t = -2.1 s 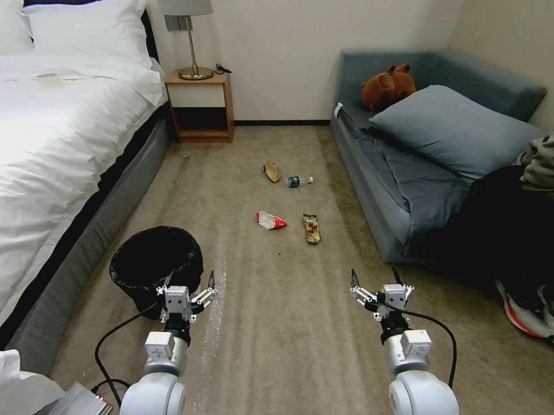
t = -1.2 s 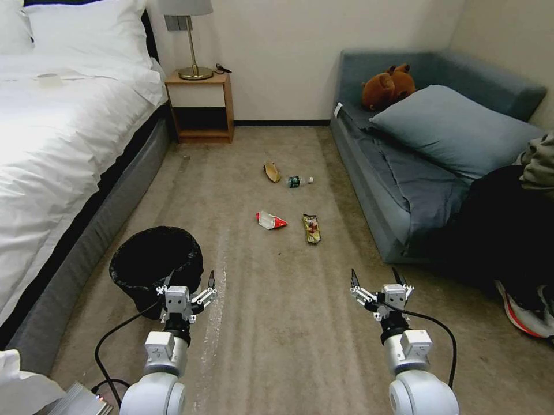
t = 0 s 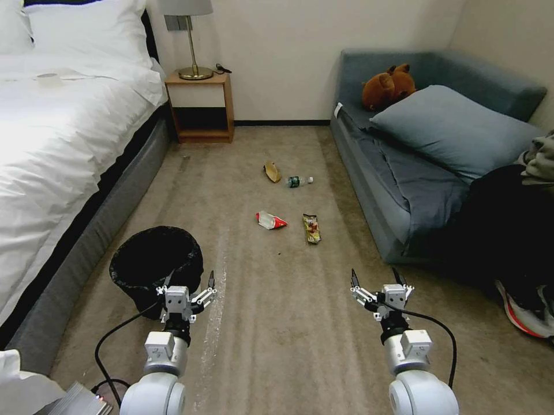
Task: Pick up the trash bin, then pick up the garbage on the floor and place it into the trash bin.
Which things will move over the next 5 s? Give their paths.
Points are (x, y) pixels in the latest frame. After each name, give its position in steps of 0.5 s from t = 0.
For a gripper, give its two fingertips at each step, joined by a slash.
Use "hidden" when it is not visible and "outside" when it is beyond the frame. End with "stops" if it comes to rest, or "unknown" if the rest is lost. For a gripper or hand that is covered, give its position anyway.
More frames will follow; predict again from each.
trash bin with black liner: (158, 271) (158, 271) (158, 271) (158, 271) (158, 271) (158, 271) (158, 271) (159, 271) (166, 269) (168, 270) (174, 269)
robot's left gripper: (174, 274)/(213, 275) (178, 267)/(216, 268) (177, 255)/(217, 252) (126, 285)/(168, 269) (104, 296)/(133, 265) (132, 300)/(150, 268) (132, 302)/(147, 272) (137, 299)/(145, 283) (141, 293)/(142, 293) (132, 295)/(132, 295) (142, 277)/(142, 277)
robot's right gripper: (392, 270)/(353, 271) (406, 249)/(365, 247) (403, 227)/(363, 229) (399, 231)/(359, 232) (397, 235)/(359, 237) (397, 235)/(359, 237) (394, 239)/(356, 242) (395, 244)/(357, 246) (396, 244)/(358, 246) (387, 242)/(350, 245) (375, 239)/(338, 244)

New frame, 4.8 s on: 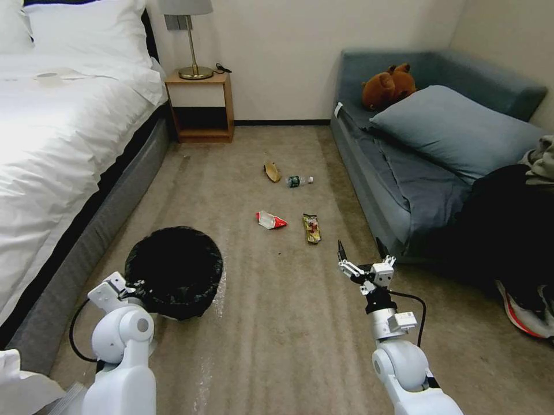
trash bin with black liner: (174, 272) (174, 263) (186, 269) (195, 275) (192, 278) (193, 277) (194, 277) (194, 278) stops
yellow-brown snack wrapper: (312, 228) (312, 228) (312, 228) (312, 228) (312, 228) (313, 233) (313, 238) (314, 244) (316, 252) (318, 263) (320, 275)
red and white wrapper: (271, 220) (271, 220) (271, 220) (271, 220) (271, 220) (272, 224) (271, 229) (271, 235) (271, 242) (271, 252) (272, 263)
robot's left gripper: (134, 288)/(135, 288) (129, 263)/(130, 262) (148, 258)/(149, 258) (153, 265)/(154, 265) (150, 270)/(151, 270) (152, 270)/(152, 270) (153, 271)/(153, 270) (153, 274)/(154, 273) stops
robot's right gripper: (377, 240)/(341, 242) (383, 235)/(344, 239) (387, 234)/(347, 238) (387, 238)/(349, 241) (383, 241)/(346, 244) (385, 241)/(348, 245) (391, 242)/(353, 245) stops

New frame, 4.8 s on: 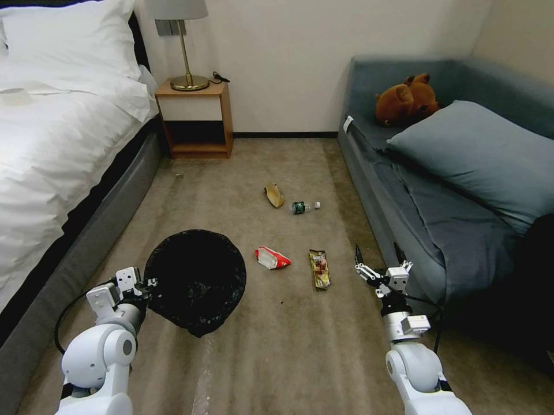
yellow-brown snack wrapper: (319, 270) (321, 283) (323, 296) (325, 312) (328, 330) (330, 342) stops
red and white wrapper: (272, 259) (271, 271) (271, 283) (270, 297) (271, 314) (270, 324) stops
robot's right gripper: (394, 245)/(357, 247) (392, 245)/(355, 248) (390, 246)/(354, 250) (389, 247)/(353, 251) (385, 250)/(350, 255) (382, 247)/(346, 256) (365, 267)/(334, 269) (356, 314)/(326, 316) (334, 328)/(305, 332) (338, 329)/(310, 333) (338, 334)/(311, 338)

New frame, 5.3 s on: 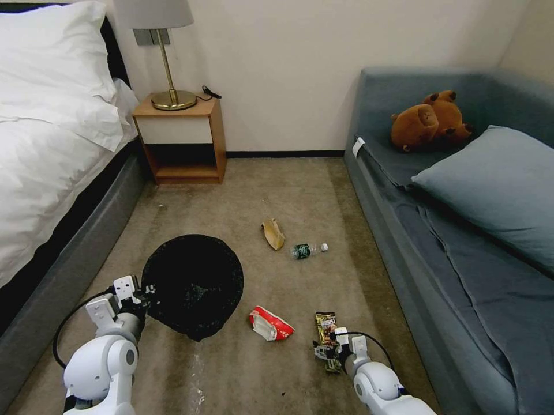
trash bin with black liner: (193, 286) (192, 286) (192, 286) (193, 287) (194, 287) (198, 287) (203, 286) stops
yellow-brown snack wrapper: (330, 342) (332, 339) (336, 338) (338, 334) (338, 297) (305, 243) (246, 225) (213, 239) (204, 256) (197, 263) hidden
robot's left gripper: (152, 282)/(153, 282) (153, 282)/(154, 281) (152, 282)/(153, 282) (153, 283)/(153, 283) (154, 283)/(155, 283) (159, 283)/(159, 283) (163, 281)/(164, 280) stops
robot's right gripper: (340, 338)/(313, 342) (339, 338)/(323, 340) (333, 339)/(332, 339) (334, 338)/(334, 338) (333, 311)/(333, 311) (311, 235)/(311, 235) (238, 227)/(238, 227) (211, 247)/(211, 247) (210, 261)/(203, 266) (219, 261)/(196, 280) (230, 251)/(198, 276)

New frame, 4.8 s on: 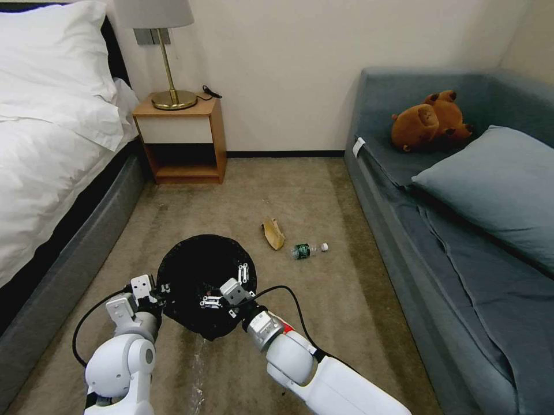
trash bin with black liner: (207, 285) (203, 280) (199, 275) (200, 273) (200, 272) (198, 274) (197, 279) stops
red and white wrapper: (270, 324) (270, 324) (270, 324) (270, 324) (270, 324) (270, 324) (270, 324) (270, 324) (270, 324) (271, 321) (275, 312)
robot's left gripper: (167, 281)/(167, 281) (165, 282)/(165, 282) (159, 273)/(160, 272) (159, 269)/(159, 269) (161, 268)/(162, 268) (159, 272)/(159, 272) (158, 277)/(159, 277) stops
robot's right gripper: (227, 257)/(196, 283) (261, 231)/(226, 251) (336, 222)/(298, 230) (335, 249)/(300, 254) (330, 269)/(298, 275) (306, 278)/(278, 290) (276, 296)/(255, 318) (273, 304)/(257, 330) (279, 310)/(263, 335) (275, 313)/(267, 324) (273, 319)/(273, 319)

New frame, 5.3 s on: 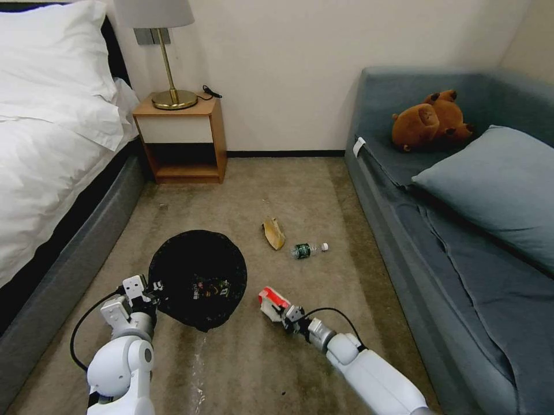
trash bin with black liner: (197, 279) (199, 275) (200, 274) (203, 273) (205, 274) (207, 274) (206, 273) (203, 273) (201, 275) stops
red and white wrapper: (276, 305) (291, 223) (271, 185) (236, 213) (217, 241) (215, 267) (218, 284) (212, 284) (210, 285) stops
robot's left gripper: (158, 277)/(159, 277) (162, 275)/(162, 274) (161, 272)/(162, 272) (164, 271)/(165, 270) (166, 270)/(167, 270) (169, 271)/(170, 271) (168, 270)/(169, 270) (164, 270)/(164, 269) (162, 271)/(162, 271) stops
robot's right gripper: (274, 307)/(274, 307) (296, 220)/(295, 220) (273, 185)/(273, 185) (232, 218)/(232, 218) (213, 247)/(213, 247) (210, 261)/(205, 267) (227, 249)/(206, 269) (297, 213)/(262, 226) (338, 228)/(303, 233) (342, 245)/(309, 249) (341, 244)/(309, 249)

